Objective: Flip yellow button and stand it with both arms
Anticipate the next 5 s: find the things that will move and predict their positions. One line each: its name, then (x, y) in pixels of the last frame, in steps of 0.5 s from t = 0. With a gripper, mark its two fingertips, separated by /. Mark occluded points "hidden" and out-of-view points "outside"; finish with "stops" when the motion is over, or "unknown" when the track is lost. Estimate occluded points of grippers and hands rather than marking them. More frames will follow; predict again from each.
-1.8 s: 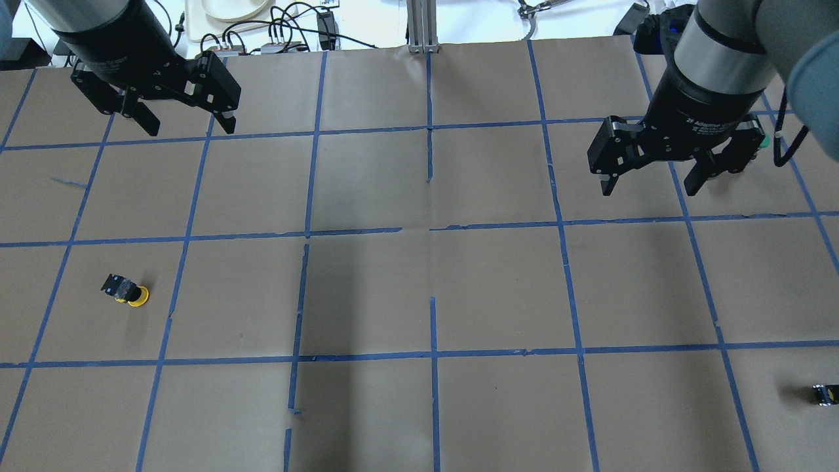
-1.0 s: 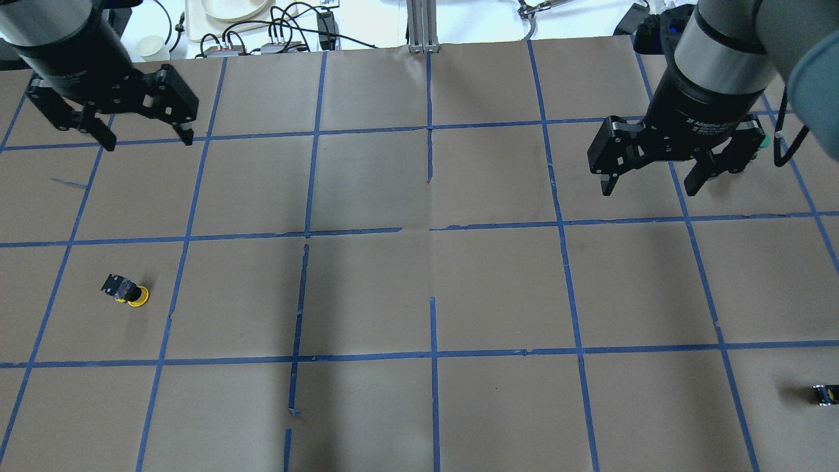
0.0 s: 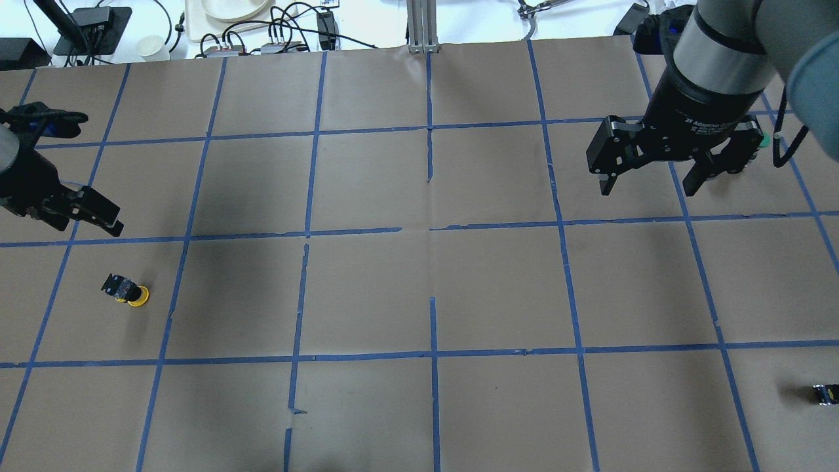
yellow push button: (126, 291) (126, 291) (126, 291) (126, 291) (127, 291) (133, 287) (193, 247) (262, 206) (347, 159) (407, 106) (412, 69)
robot's left gripper: (68, 241)/(116, 248) (84, 262)/(126, 274) (97, 279)/(136, 291) (100, 285)/(136, 296) (109, 289)/(133, 297) (122, 284)/(136, 288) (161, 248)/(173, 248) (244, 212)/(255, 207) (341, 171)/(348, 157) (390, 123)/(391, 100) (392, 94)/(389, 66)
robot's right gripper: (607, 191)/(684, 192) (606, 192)/(683, 193) (606, 191)/(682, 192) (607, 190)/(684, 191) (606, 190)/(683, 191) (608, 190)/(685, 191) (596, 180)/(671, 193) (540, 145)/(599, 189) (519, 86)/(556, 155) (501, 66)/(531, 142) (473, 45)/(501, 129)

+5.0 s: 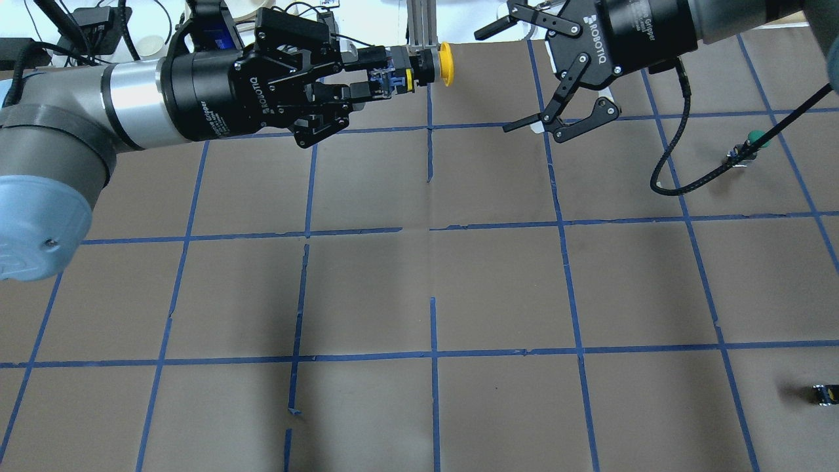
yellow push button: (412, 69) (412, 69) (412, 68) (412, 70) (412, 72) (413, 70) (414, 67) (487, 101) (568, 139) (641, 180) (702, 210)
robot's left gripper: (392, 94)/(389, 66) (393, 94)/(389, 67) (393, 93)/(389, 65) (393, 94)/(389, 66) (393, 94)/(390, 66) (393, 94)/(388, 62) (387, 114)/(376, 41) (379, 131)/(381, 61) (348, 165)/(373, 114) (283, 179)/(327, 146) (203, 175)/(262, 152)
robot's right gripper: (474, 45)/(501, 128) (438, 36)/(467, 125) (429, 36)/(455, 122) (422, 49)/(439, 107) (422, 59)/(434, 99) (422, 59)/(434, 98) (426, 55)/(438, 94) (488, 56)/(499, 91) (574, 99)/(590, 125) (650, 174)/(673, 183) (708, 200)/(731, 197)

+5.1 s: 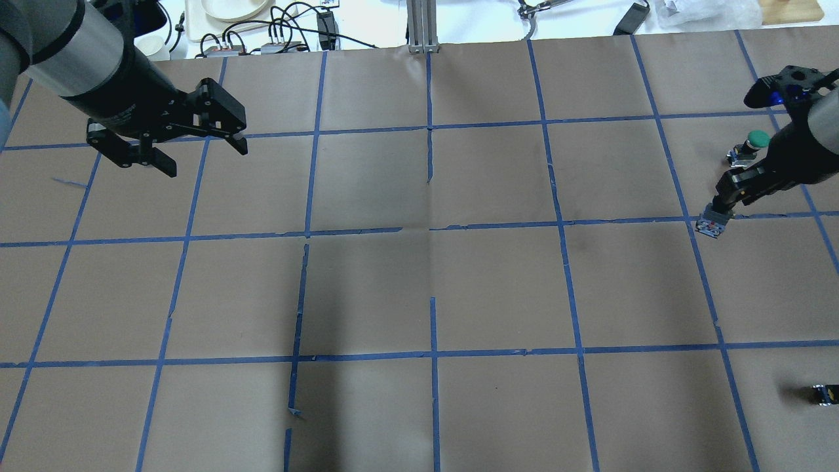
yellow push button: (717, 215) (762, 230) (775, 237) (778, 240) (782, 242) (779, 245) (779, 247) stops
robot's left gripper: (182, 176)/(246, 156) (162, 176)/(231, 167) (165, 162)/(232, 158) (152, 154)/(221, 152) (152, 154)/(221, 152) (150, 153)/(219, 151) (146, 153)/(216, 151) (145, 156)/(216, 154) (145, 161)/(215, 159) (136, 163)/(208, 158) (145, 164)/(217, 156)
robot's right gripper: (723, 205)/(746, 200) (769, 228)/(789, 217) (784, 237)/(802, 224) (797, 245)/(812, 232) (794, 243)/(807, 229) (792, 245)/(804, 230) (789, 249)/(802, 235) (789, 259)/(815, 230) (806, 254)/outside (809, 229)/outside (780, 186)/outside

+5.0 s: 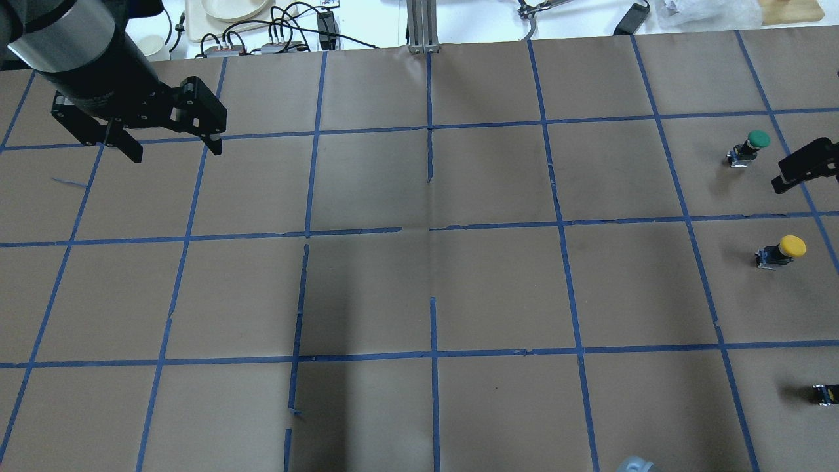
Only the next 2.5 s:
robot's left gripper: (144, 163)/(216, 156) (152, 177)/(223, 167) (140, 163)/(212, 155) (163, 135)/(233, 130) (167, 142)/(238, 137) (161, 141)/(232, 135)
robot's right gripper: (781, 186)/outside (699, 158)/(768, 160) (612, 172)/(688, 180) (603, 188)/(682, 194) (605, 183)/(680, 191) (612, 179)/(687, 188)

